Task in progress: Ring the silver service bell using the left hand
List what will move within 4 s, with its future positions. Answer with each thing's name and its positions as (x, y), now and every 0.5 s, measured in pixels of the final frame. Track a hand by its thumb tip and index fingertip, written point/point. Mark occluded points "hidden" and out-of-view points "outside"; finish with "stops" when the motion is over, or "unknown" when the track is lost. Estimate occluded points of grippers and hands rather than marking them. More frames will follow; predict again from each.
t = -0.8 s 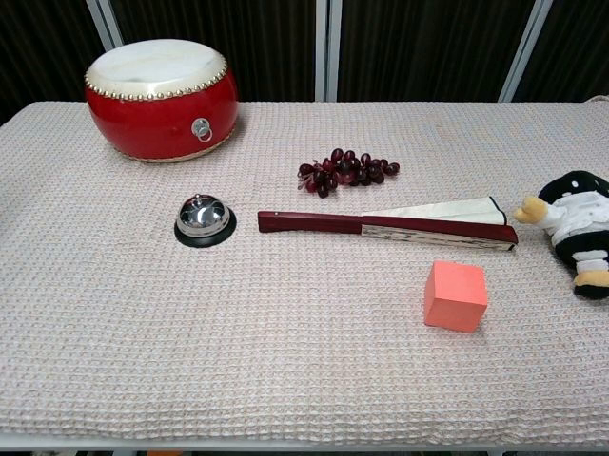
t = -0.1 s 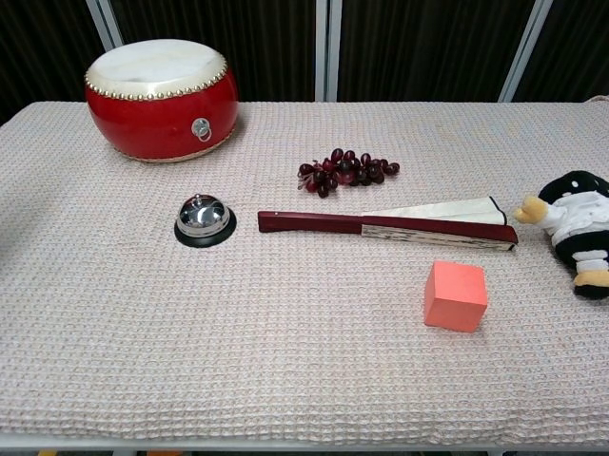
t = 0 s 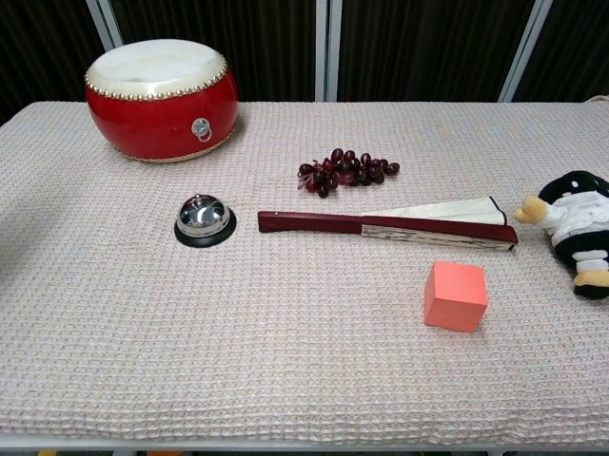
left robot hand: outside (130, 225)/(141, 131) (218, 259)/(234, 166) (234, 248)/(245, 167) (249, 242)/(257, 172) (252, 249)/(261, 180) (248, 256)/(258, 187) (234, 231)/(243, 161) (217, 188)/(223, 115)

